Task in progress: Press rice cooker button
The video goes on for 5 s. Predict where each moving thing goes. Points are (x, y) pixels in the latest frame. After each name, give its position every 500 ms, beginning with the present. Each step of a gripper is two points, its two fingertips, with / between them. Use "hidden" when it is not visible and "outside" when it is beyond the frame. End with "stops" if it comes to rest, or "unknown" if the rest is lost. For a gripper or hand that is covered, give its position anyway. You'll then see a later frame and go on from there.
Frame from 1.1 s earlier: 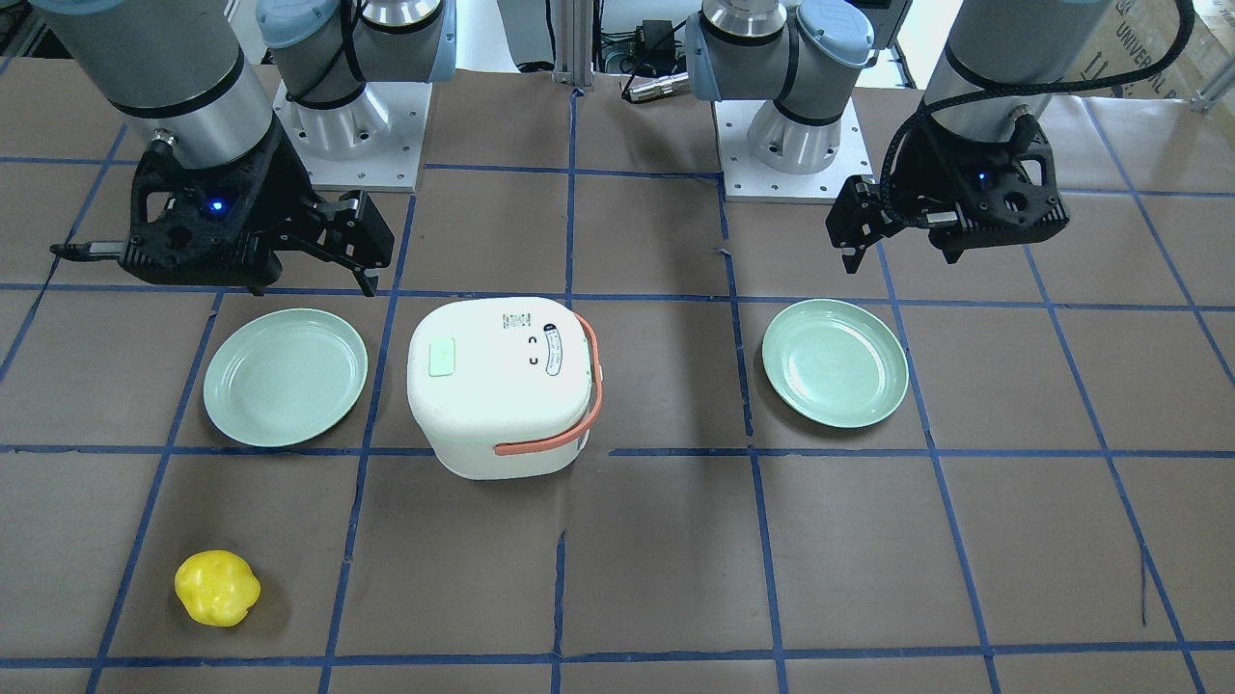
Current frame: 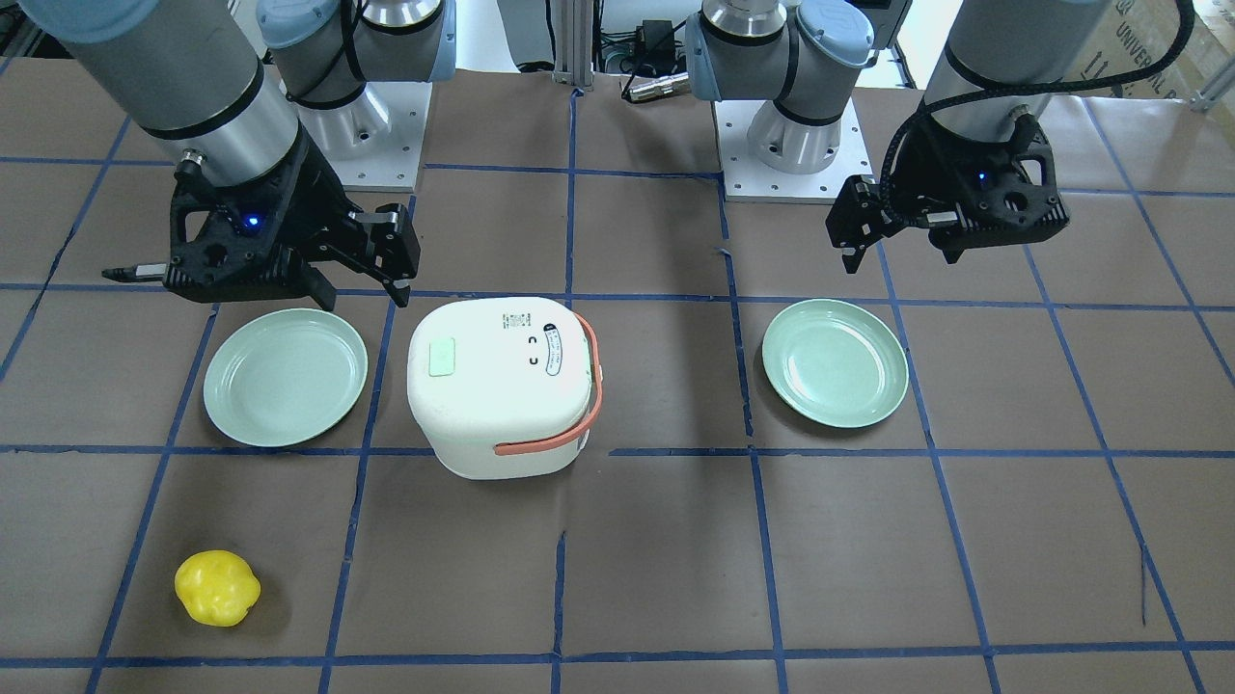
robot's right gripper: (405, 297)/(327, 300) (402, 326)/(395, 327) (429, 353)/(428, 353) (436, 359)/(435, 359) (435, 352)/(435, 352) (435, 354)/(434, 354) (436, 355)/(434, 355) stops

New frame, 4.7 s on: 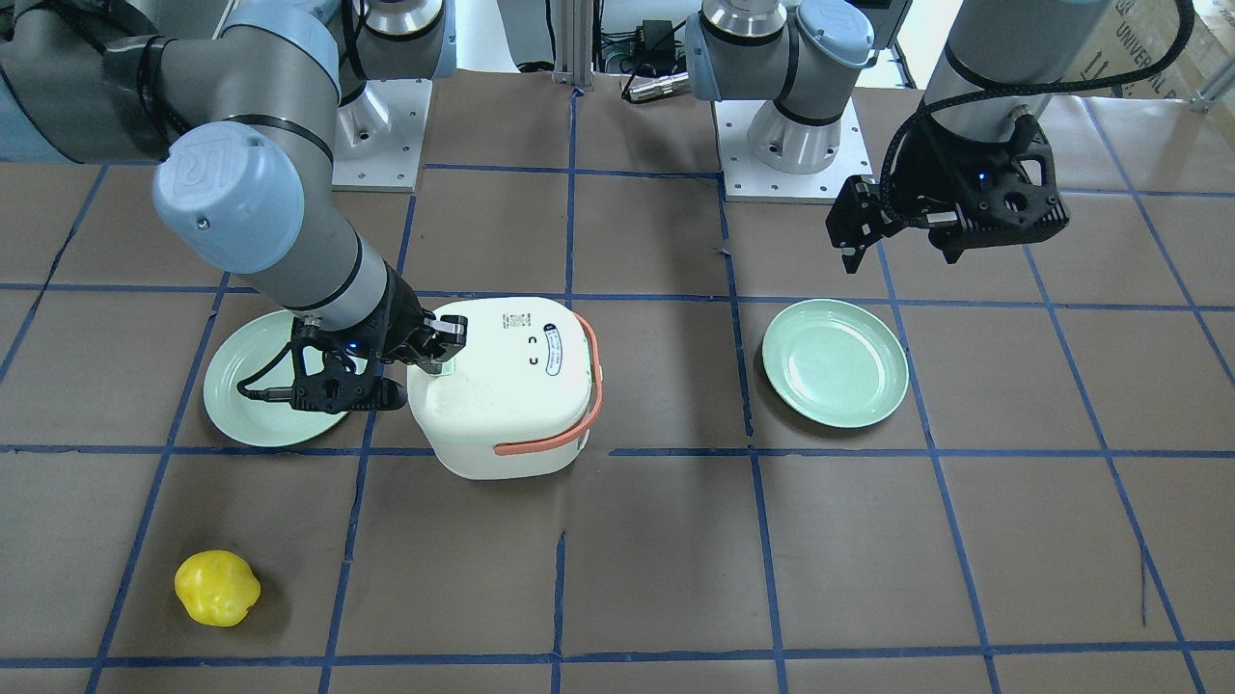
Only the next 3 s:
robot's right gripper: (437, 364)/(434, 364) (438, 363)/(435, 363) (438, 362)/(435, 362) (425, 351)/(414, 351) (366, 330)/(290, 333) (318, 309)/(210, 316) (325, 278)/(222, 282)

